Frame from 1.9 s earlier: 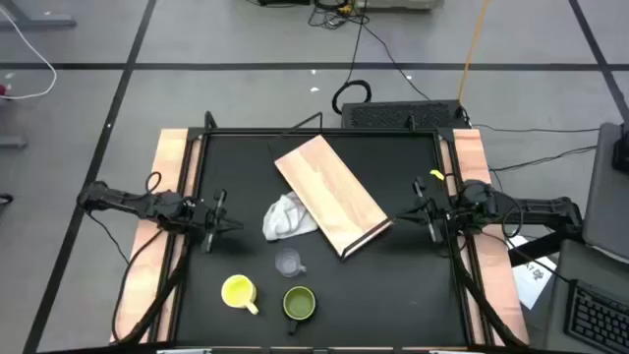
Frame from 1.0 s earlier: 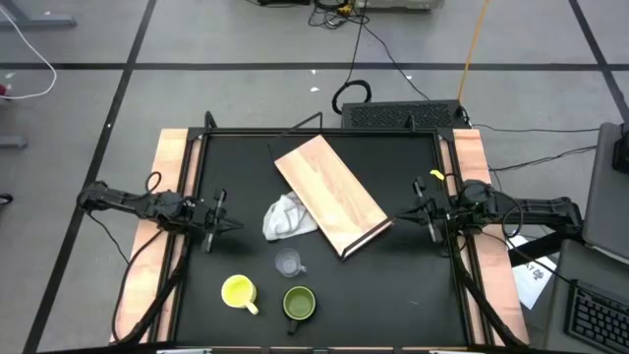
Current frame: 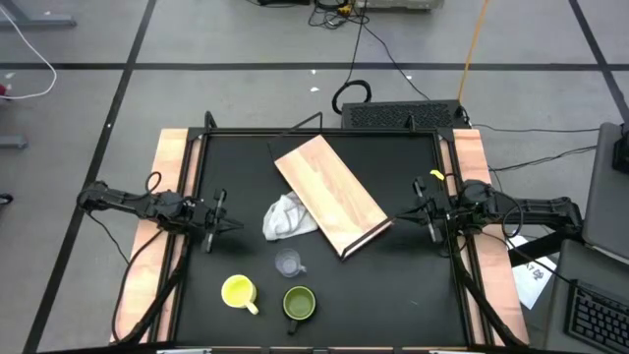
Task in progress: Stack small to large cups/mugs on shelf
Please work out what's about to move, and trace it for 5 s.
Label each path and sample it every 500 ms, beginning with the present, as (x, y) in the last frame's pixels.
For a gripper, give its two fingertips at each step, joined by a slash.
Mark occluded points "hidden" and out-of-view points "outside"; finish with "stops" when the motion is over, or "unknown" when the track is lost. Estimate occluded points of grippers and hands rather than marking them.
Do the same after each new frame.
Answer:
left gripper: (244, 227)/(244, 224) (244, 227)/(244, 224) (244, 227)/(244, 224) (244, 227)/(244, 224) (243, 226)/(243, 223) (243, 226)/(243, 223) (243, 225)/(243, 222) (242, 225)/(242, 222) (242, 226)/(243, 223) (247, 229)/(248, 226) (257, 241)/(258, 238)

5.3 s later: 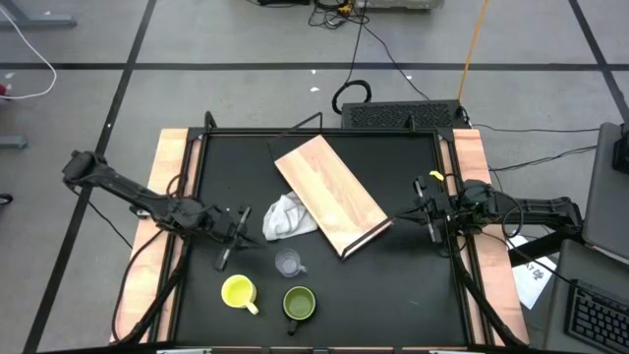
left gripper: (262, 248)/(263, 245) (289, 265)/(290, 261) (304, 274)/(305, 270) (309, 290)/(311, 285) (305, 292)/(310, 281) (301, 294)/(309, 277) (301, 294)/(308, 277) (302, 295)/(308, 280) (302, 293)/(307, 281) stops

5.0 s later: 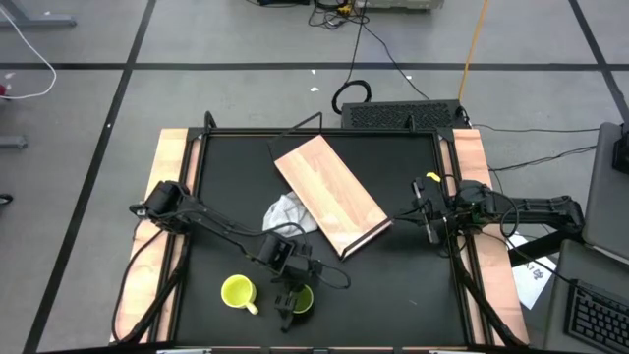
black mug with green interior: (297, 304) (292, 296) (287, 288) (280, 278) (270, 265) (269, 247) (275, 220) (282, 197) (293, 184) (302, 172) (304, 161)
left gripper: (304, 289)/(306, 284) (299, 283)/(301, 278) (295, 276)/(297, 271) (288, 267)/(290, 262) (279, 254)/(281, 249) (275, 235)/(277, 230) (279, 207)/(281, 202) (286, 185)/(288, 180) (299, 174)/(301, 169) (309, 163)/(312, 158) (310, 151)/(313, 147)

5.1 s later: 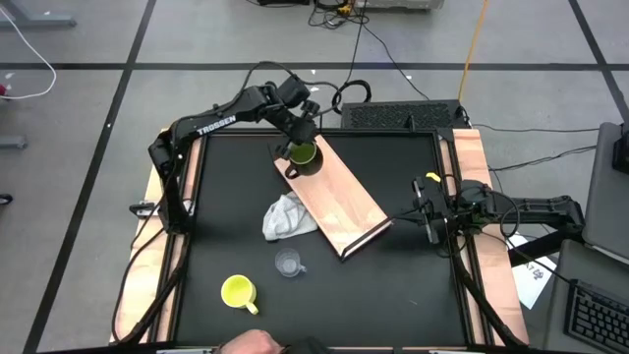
left gripper: (311, 148)/(313, 145) (308, 156)/(311, 152) (308, 157)/(311, 153) (310, 160)/(313, 156) (311, 160)/(313, 156) (311, 159)/(315, 155) (308, 161)/(319, 152) (305, 158)/(319, 147) (295, 154)/(310, 142) (285, 159)/(297, 143) (284, 181)/(289, 163)

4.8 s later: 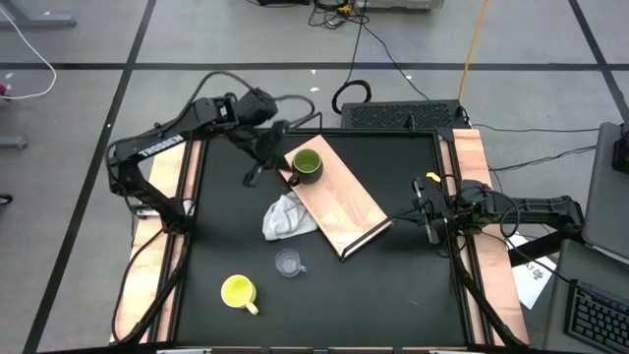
left gripper: (290, 171)/(296, 150) (274, 196)/(279, 181) (269, 218)/(272, 209) (266, 241)/(268, 236) (265, 253)/(266, 250) (262, 257)/(263, 254) (258, 259)/(259, 256) (254, 262)/(255, 259) (249, 270)/(250, 267) (244, 278)/(246, 275) (245, 283)/(247, 280)
right gripper: (393, 219)/(393, 216) (393, 219)/(393, 216) (393, 219)/(393, 216) (393, 219)/(393, 216) (395, 220)/(395, 217) (398, 229)/(398, 226) (400, 244)/(399, 241) (402, 259)/(400, 256) stops

